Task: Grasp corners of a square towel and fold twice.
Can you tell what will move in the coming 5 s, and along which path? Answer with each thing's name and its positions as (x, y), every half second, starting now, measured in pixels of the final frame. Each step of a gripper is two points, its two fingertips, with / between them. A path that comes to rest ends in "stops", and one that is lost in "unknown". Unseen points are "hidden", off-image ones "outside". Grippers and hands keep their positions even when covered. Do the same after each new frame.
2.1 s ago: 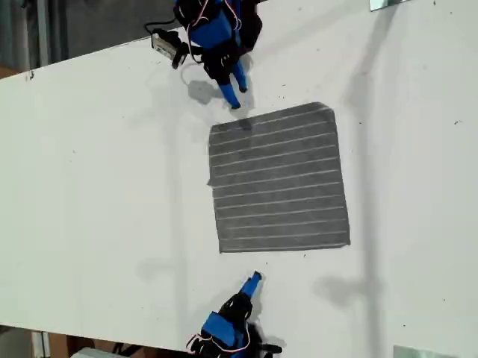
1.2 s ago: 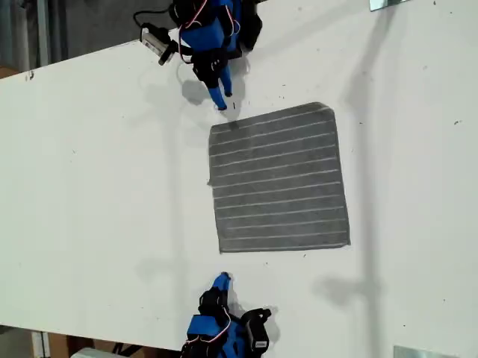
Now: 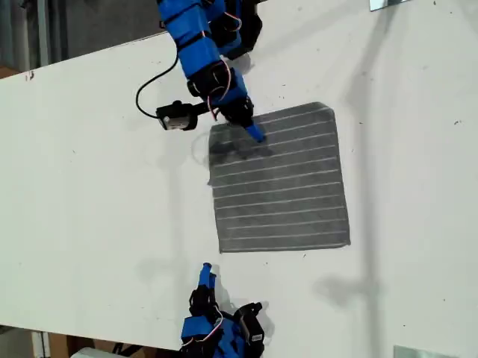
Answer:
robot's left gripper: (212, 270)/(210, 264) (212, 270)/(210, 264) (213, 270)/(211, 264) (219, 270)/(217, 265) (243, 266)/(244, 258) (295, 264)/(300, 251) (329, 247)/(335, 234) (342, 246)/(348, 234) (351, 246)/(352, 242) (348, 245)/(348, 245) (347, 234)/(348, 234)
robot's right gripper: (245, 102)/(252, 126) (305, 79)/(315, 102) (315, 101)/(326, 121) (316, 115)/(316, 116) (311, 119)/(312, 120) (311, 119)/(312, 119) (311, 119)/(311, 119) (311, 118)/(311, 119) (312, 118)/(312, 119) (315, 118)/(315, 118) (315, 117)/(315, 117)

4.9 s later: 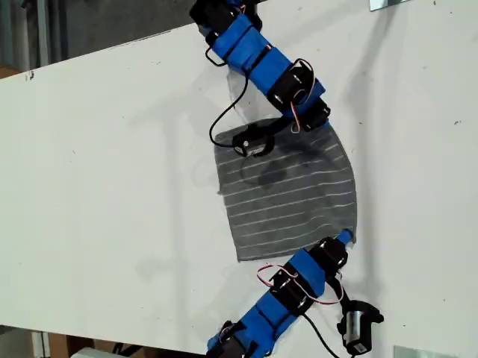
grey striped towel: (287, 184) (268, 190) (259, 192) (253, 193) (247, 194) (248, 194) (248, 193) (248, 193) (247, 189) (246, 182) (247, 162)
robot's left gripper: (350, 234)/(350, 234) (299, 239)/(300, 238) (254, 246)/(254, 246) (234, 256)/(234, 256) (239, 259)/(239, 258) (257, 257)/(257, 257) (266, 253)/(266, 253) (266, 251)/(268, 238) (258, 265)/(259, 252) (255, 279)/(252, 268) (253, 281)/(249, 271)
robot's right gripper: (315, 116)/(315, 116) (274, 122)/(274, 122) (230, 123)/(230, 123) (216, 131)/(216, 132) (233, 135)/(233, 136) (239, 127)/(239, 128) (245, 124)/(245, 126) (243, 117)/(251, 139) (231, 115)/(235, 137) (234, 117)/(238, 132) (239, 90)/(239, 91)

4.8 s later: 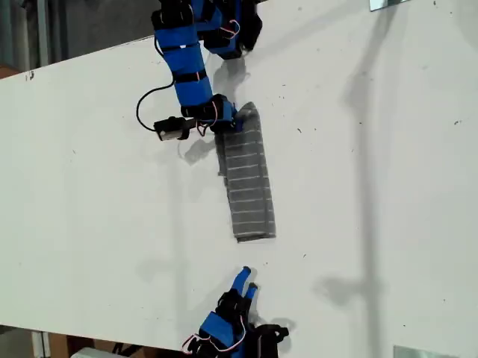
grey striped towel: (245, 175) (249, 145) (252, 143) (248, 152) (247, 164) (248, 169) stops
robot's left gripper: (254, 281)/(251, 270) (254, 280)/(250, 270) (245, 277)/(242, 267) (219, 275)/(216, 266) (209, 279)/(205, 271) (209, 279)/(205, 272) (209, 279)/(205, 272) (209, 279)/(205, 272) (210, 278)/(207, 271) (236, 274)/(234, 267) (243, 275)/(246, 271)
robot's right gripper: (237, 106)/(237, 107) (248, 79)/(248, 80) (251, 80)/(251, 80) (228, 119)/(228, 119) (224, 158)/(224, 158) (228, 169)/(228, 170) (228, 170)/(235, 188) (221, 138)/(224, 155) (243, 104)/(241, 119) (253, 89)/(250, 107) (253, 84)/(257, 96)

